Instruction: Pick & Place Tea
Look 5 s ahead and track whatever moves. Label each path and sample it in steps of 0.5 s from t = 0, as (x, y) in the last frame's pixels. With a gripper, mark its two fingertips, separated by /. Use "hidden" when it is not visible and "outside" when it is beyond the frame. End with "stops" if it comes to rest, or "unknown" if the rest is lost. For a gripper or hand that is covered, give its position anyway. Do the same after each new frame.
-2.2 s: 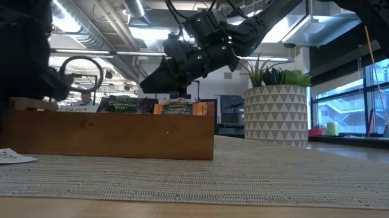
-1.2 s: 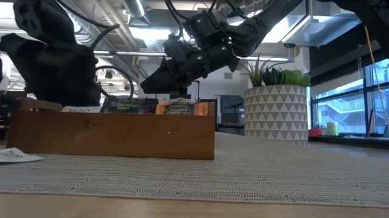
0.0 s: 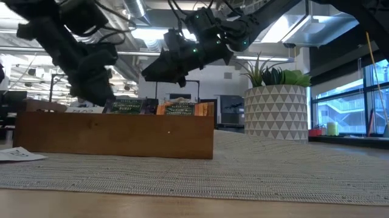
robot's left gripper: (113, 111)/(117, 109) (96, 122)/(102, 122) (81, 139)/(89, 138) (79, 143)/(87, 142) (89, 140)/(96, 137) (89, 140)/(96, 137) (89, 139)/(96, 137) (89, 139)/(96, 137) (91, 138)/(97, 135) (117, 99)/(121, 94) (122, 78)/(123, 68)
robot's right gripper: (143, 73)/(146, 78) (140, 70)/(143, 77) (123, 98)/(127, 104) (115, 129)/(121, 135) (121, 135)/(127, 141) (111, 124)/(116, 132) (102, 112)/(107, 120) (106, 120)/(111, 127) (109, 123)/(110, 124) (123, 107)/(123, 108) (162, 69)/(162, 69)

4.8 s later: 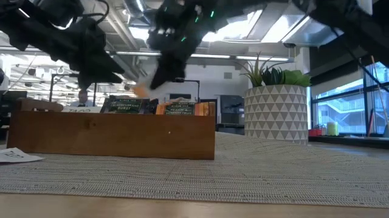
white and orange Tazo tea packet: (153, 85) (152, 57) (143, 59) (134, 62) (132, 61) (130, 61) (128, 60) (127, 60) (125, 57) (117, 37) (112, 10)
robot's left gripper: (122, 81)/(123, 73) (124, 73)/(125, 62) (126, 60)/(124, 46) (131, 51)/(124, 41) (131, 49)/(125, 39) (129, 52)/(122, 42) (129, 53)/(124, 45) (127, 50)/(126, 49) (126, 51)/(126, 50) (110, 26)/(110, 25) (106, 9)/(106, 9)
robot's right gripper: (150, 88)/(151, 88) (154, 59)/(154, 59) (137, 65)/(138, 65) (136, 65)/(136, 65) (135, 65)/(135, 65) (131, 62)/(132, 63) (130, 61)/(130, 61) (128, 60)/(129, 60) (138, 53)/(141, 57) (148, 40)/(152, 45) outside/(142, 3)

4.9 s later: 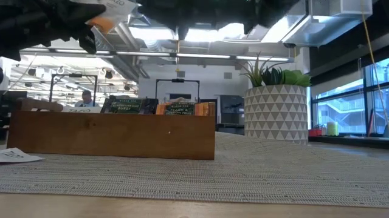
white and orange Tazo tea packet: (112, 10) (111, 9) (110, 8) (106, 10) (95, 41) (84, 69) (73, 97) (72, 104) stops
robot's left gripper: (106, 9)/(106, 9) (105, 7)/(105, 6) (103, 4)/(102, 4) (99, 3)/(98, 2) outside (108, 7)/(108, 7) (108, 9)/(108, 8) (108, 11)/(108, 10) (108, 12)/(108, 11) (108, 13)/(108, 12) (101, 15)/(100, 14)
robot's right gripper: (137, 0)/(139, 10) (128, 4)/(133, 14) (124, 6)/(126, 9) (120, 7)/(121, 8) (107, 24)/(107, 24) (88, 68)/(88, 68) (91, 95)/(91, 96) (91, 87)/(91, 87) (89, 92)/(89, 92) (93, 91)/(93, 91) (94, 92)/(95, 93)

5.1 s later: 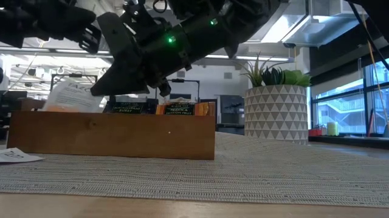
white and orange Tazo tea packet: (70, 105) (67, 111) (68, 111) (69, 112) (72, 121) (73, 121) (73, 121) (73, 121) (73, 121) (77, 120) (77, 120)
robot's left gripper: (95, 16)/(94, 16) (92, 14)/(91, 14) (57, 61)/(56, 61) (73, 112)/(73, 112) (73, 122)/(72, 122) (86, 94)/(85, 94) (85, 91)/(86, 90) (72, 119)/(73, 119) (68, 139)/(69, 139) (77, 141)/(78, 141) (82, 139)/(82, 139)
robot's right gripper: (94, 91)/(95, 91) (94, 89)/(104, 93) (135, 70)/(147, 73) (135, 71)/(146, 73) (135, 71)/(146, 73) (139, 76)/(149, 77) (139, 82)/(146, 84) (133, 82)/(138, 88) (131, 101)/(138, 106) (131, 103)/(138, 109) (134, 98)/(140, 104)

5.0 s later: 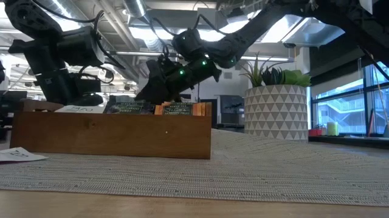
white and orange Tazo tea packet: (77, 120) (77, 120) (77, 120) (77, 120) (83, 120) stops
dark foil tea packet: hidden hidden hidden hidden hidden hidden hidden hidden (137, 81) (134, 29) hidden
wooden tea box: (111, 131) (111, 131) (111, 131) (111, 131) (117, 131) stops
robot's left gripper: (82, 139)/(82, 139) (84, 138)/(84, 138) (95, 135)/(95, 135) (84, 140)/(85, 140) (95, 146)/(95, 146) (94, 145)/(94, 146) (95, 138)/(95, 138) (100, 107)/(100, 107) (103, 90)/(103, 90) (104, 84)/(104, 84) (116, 65)/(116, 65)
robot's right gripper: (134, 98)/(140, 104) (126, 97)/(132, 105) (114, 127)/(121, 134) (113, 131)/(121, 137) (112, 132)/(120, 139) (115, 133)/(116, 134) (115, 130)/(115, 130) (127, 109)/(127, 109) (151, 79)/(151, 79) (156, 38)/(157, 38) outside

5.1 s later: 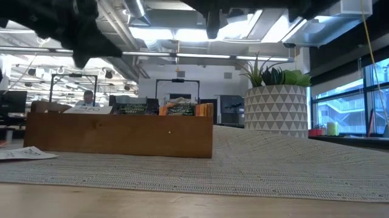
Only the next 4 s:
dark foil tea packet: hidden (156, 33) (157, 39) (150, 46) (140, 52) (139, 52) (138, 38) (137, 18) hidden
robot's left gripper: (122, 55)/(122, 54) (127, 34)/(127, 33) (128, 43)/(125, 34) (131, 49)/(126, 38) (131, 49)/(127, 39) (131, 42)/(130, 39) (131, 38)/(131, 38) outside outside
robot's right gripper: outside (169, 38)/(169, 38) (170, 44)/(171, 44) (162, 50)/(162, 50) (152, 57)/(152, 57) (152, 57)/(152, 57) (161, 51)/(165, 59) (168, 11)/(173, 21) outside

